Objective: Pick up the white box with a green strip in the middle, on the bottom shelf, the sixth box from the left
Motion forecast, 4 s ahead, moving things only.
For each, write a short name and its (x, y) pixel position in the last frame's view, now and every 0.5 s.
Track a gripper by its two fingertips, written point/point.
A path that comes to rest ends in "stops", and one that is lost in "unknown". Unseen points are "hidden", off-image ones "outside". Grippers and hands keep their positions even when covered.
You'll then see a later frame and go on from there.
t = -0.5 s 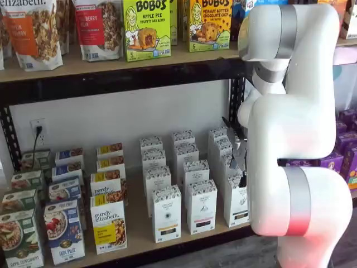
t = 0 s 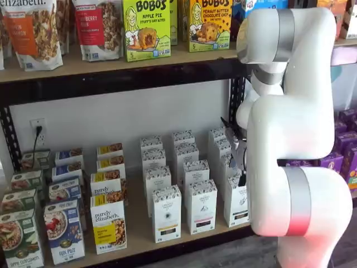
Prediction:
white box with green strip: (238, 202) (238, 202) (238, 202) (238, 202) (238, 201) (238, 201) (239, 203) (241, 206) (243, 209)
gripper: (241, 184)/(232, 168) (242, 187)/(233, 171) (243, 191)/(234, 175) (244, 193)/(235, 178) (242, 194)/(235, 181) (242, 193)/(235, 181) (242, 191)/(237, 183) (244, 194)/(239, 184) (248, 197)/(242, 187)

